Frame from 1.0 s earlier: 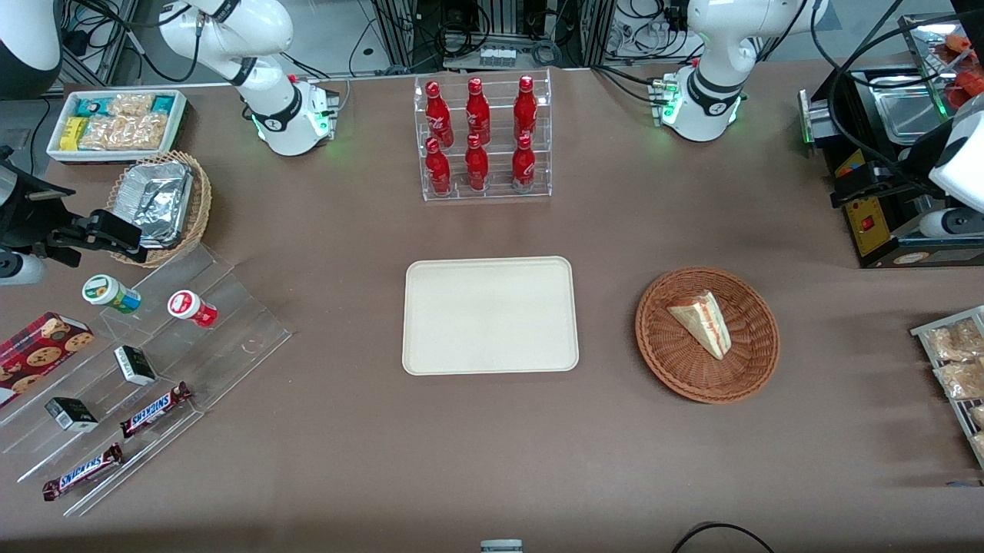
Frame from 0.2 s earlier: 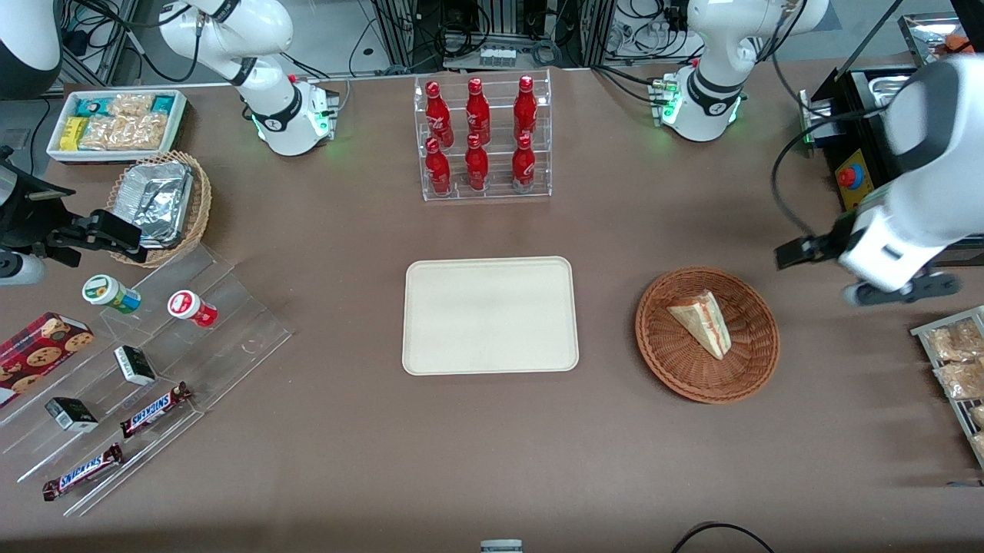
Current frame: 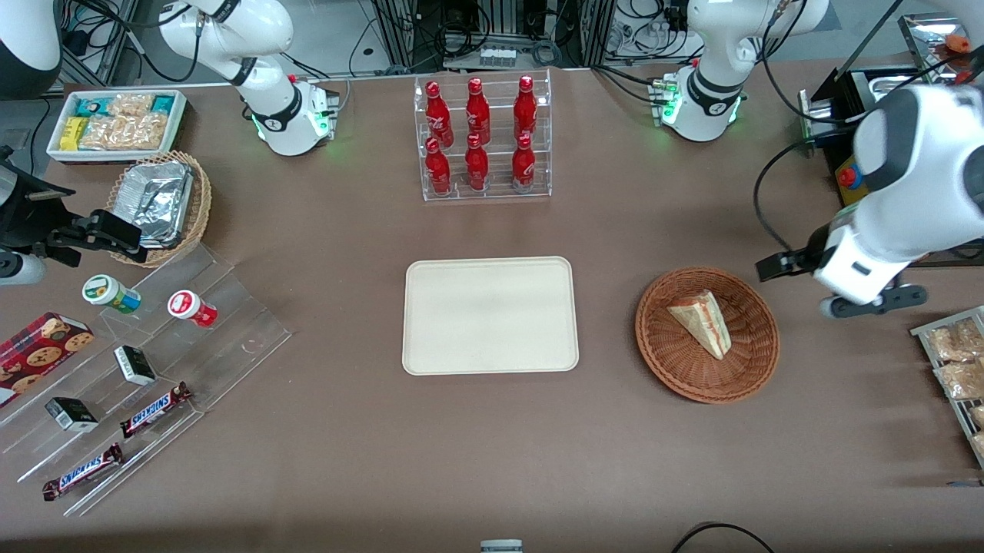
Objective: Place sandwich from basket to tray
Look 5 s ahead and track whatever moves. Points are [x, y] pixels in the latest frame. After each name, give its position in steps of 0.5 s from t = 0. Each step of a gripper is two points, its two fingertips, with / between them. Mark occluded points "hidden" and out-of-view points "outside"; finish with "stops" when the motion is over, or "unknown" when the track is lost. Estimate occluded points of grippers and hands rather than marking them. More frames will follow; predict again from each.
wrapped triangular sandwich: [703, 323] [703, 323] [703, 323] [703, 323] [703, 323] [703, 323] [706, 316] [622, 325] [529, 326] [509, 318] [498, 313]
gripper: [762, 277]/[812, 267] [723, 324]/[765, 305] [704, 348]/[738, 322] [693, 340]/[726, 315] [690, 333]/[722, 309] [688, 327]/[707, 314] [710, 308]/[721, 300] [614, 309]/[623, 305] [518, 309]/[526, 307] [498, 303]/[507, 302] [486, 298]/[495, 298]

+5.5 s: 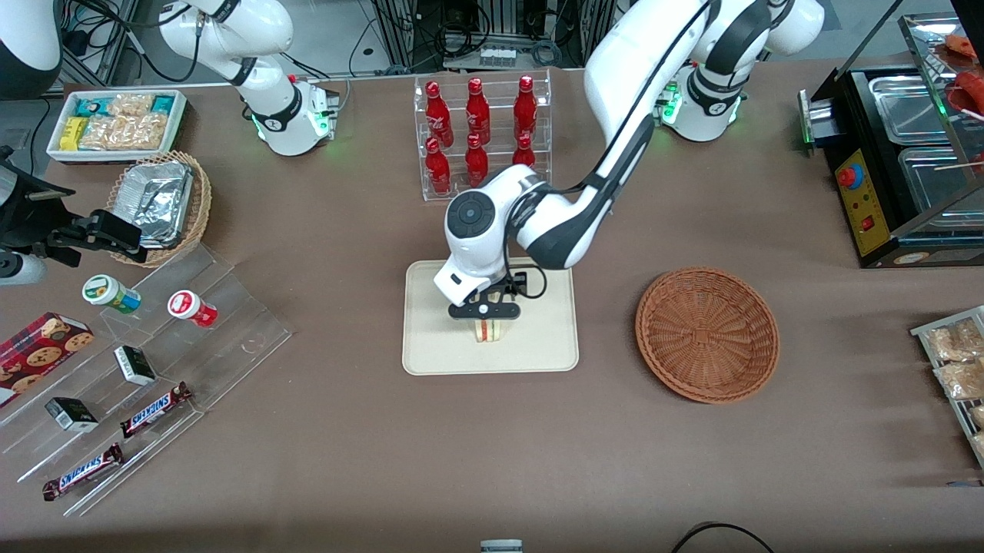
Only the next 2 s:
gripper: [477, 298]/[512, 297] [565, 290]/[616, 274] [710, 272]/[765, 252] [788, 241]/[849, 226] [838, 216]/[902, 206]

